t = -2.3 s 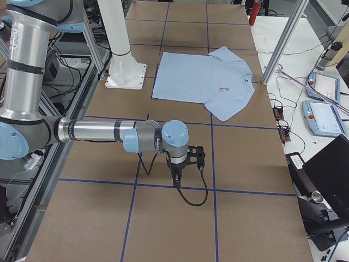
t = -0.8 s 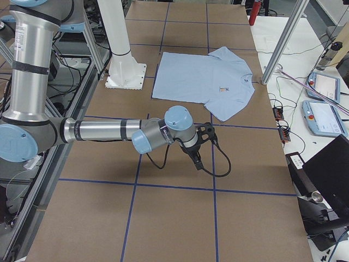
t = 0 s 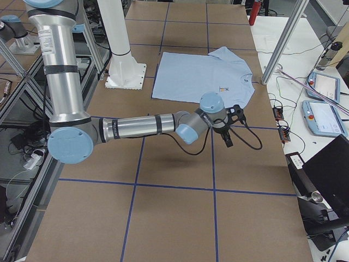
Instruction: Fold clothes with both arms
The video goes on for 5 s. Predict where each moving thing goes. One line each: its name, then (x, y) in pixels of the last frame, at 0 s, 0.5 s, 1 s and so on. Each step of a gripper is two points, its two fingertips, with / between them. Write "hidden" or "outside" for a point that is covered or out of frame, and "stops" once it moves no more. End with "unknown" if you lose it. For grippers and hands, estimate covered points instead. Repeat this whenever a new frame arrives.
robot's left gripper: outside outside outside outside outside outside outside outside outside outside outside/(214, 4)
robot's right gripper: (225, 125)/(231, 140) (232, 104)/(234, 116) (227, 110)/(228, 119) (225, 114)/(225, 122) (224, 120)/(224, 121) (228, 112)/(228, 112) (228, 91)/(228, 91) (223, 84)/(223, 85) (222, 81)/(222, 84) (231, 75)/(232, 85) (240, 83)/(242, 95)

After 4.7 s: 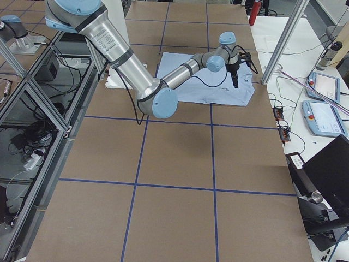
robot's left gripper: outside (222, 4)/(218, 8) (225, 22)/(223, 26) (223, 38)/(222, 40) (223, 44)/(222, 47) (222, 48)/(222, 50) (223, 49)/(223, 50) (225, 49)/(225, 49) (223, 58)/(223, 58) (223, 62)/(223, 62) (223, 60)/(223, 63)
robot's right gripper: (235, 77)/(236, 87) (242, 91)/(246, 104) (238, 122)/(243, 138) (235, 128)/(239, 145) stops

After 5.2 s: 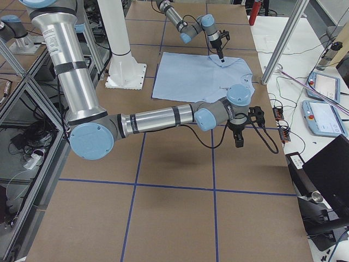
robot's left gripper: (222, 57)/(223, 63) (220, 54)/(221, 59) (213, 47)/(213, 52) (202, 40)/(201, 44) (188, 37)/(186, 40) (180, 39)/(179, 43) (170, 48)/(170, 51) (164, 51)/(165, 54) stops
robot's right gripper: (234, 129)/(238, 145) (234, 126)/(238, 143) (223, 109)/(223, 124) (200, 97)/(197, 111) (178, 92)/(174, 104) (165, 92)/(160, 101) (163, 91)/(158, 99) stops

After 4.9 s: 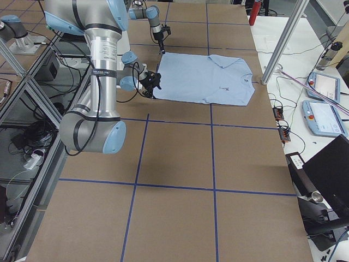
light blue t-shirt: (203, 79) (203, 79) (203, 79) (203, 79) (203, 79) (203, 79) (203, 79) (204, 79) (204, 78) (197, 77) (190, 76)
robot's left gripper: (164, 54)/(164, 55) (164, 54)/(164, 54) (164, 55)/(164, 55) (164, 55)/(164, 55) (164, 55)/(164, 55) (164, 55)/(164, 55) (164, 55)/(164, 55) (164, 55)/(164, 55) (164, 51)/(164, 51) (159, 34)/(159, 34) (160, 30)/(160, 30)
robot's right gripper: (160, 90)/(155, 99) (160, 88)/(155, 95) (158, 90)/(152, 96) (156, 94)/(151, 100) (156, 95)/(152, 100) (156, 96)/(153, 100) (156, 95)/(153, 98) (156, 96)/(155, 97) (160, 92)/(160, 92) (150, 78)/(150, 78) (151, 70)/(151, 70)

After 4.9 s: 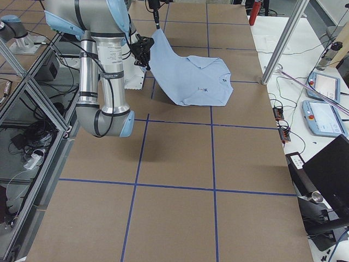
light blue t-shirt: (189, 76) (197, 79) (201, 80) (204, 81) stops
robot's left gripper: (158, 30)/(158, 30) (180, 33)/(180, 33) (205, 36)/(205, 36) (219, 45)/(219, 45) (223, 51)/(223, 51) (222, 56)/(222, 56) (220, 53)/(220, 57) (211, 46)/(210, 52) (194, 47)/(193, 52) (187, 54)/(186, 56) (186, 55)/(186, 57)
robot's right gripper: (149, 70)/(149, 70) (170, 70)/(170, 71) (197, 80)/(197, 80) (215, 87)/(214, 87) (221, 96)/(221, 96) (222, 101)/(222, 101) (224, 93)/(222, 98) (225, 86)/(221, 96) stops

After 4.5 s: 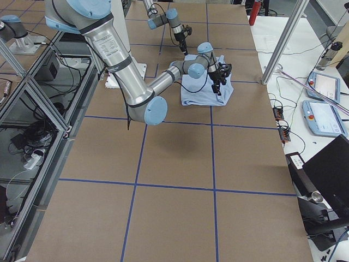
light blue t-shirt: (206, 81) (206, 81) (206, 81) (206, 80) (208, 78) (215, 74) (222, 70) stops
robot's left gripper: (187, 54)/(186, 56) (186, 55)/(186, 57) (186, 56)/(186, 57) (188, 55)/(188, 55) (205, 48)/(205, 48) (228, 46)/(228, 46) (237, 44)/(237, 44) (234, 40)/(233, 45) (233, 39)/(231, 46) (232, 39)/(230, 46) (229, 41)/(227, 47)
robot's right gripper: (224, 86)/(220, 95) (224, 86)/(220, 96) (224, 87)/(220, 96) (224, 87)/(220, 96) (224, 87)/(220, 96) (224, 85)/(220, 95) (223, 79)/(220, 90) (219, 72)/(217, 83) (218, 66)/(217, 77) (216, 74)/(216, 83) (215, 84)/(214, 89)

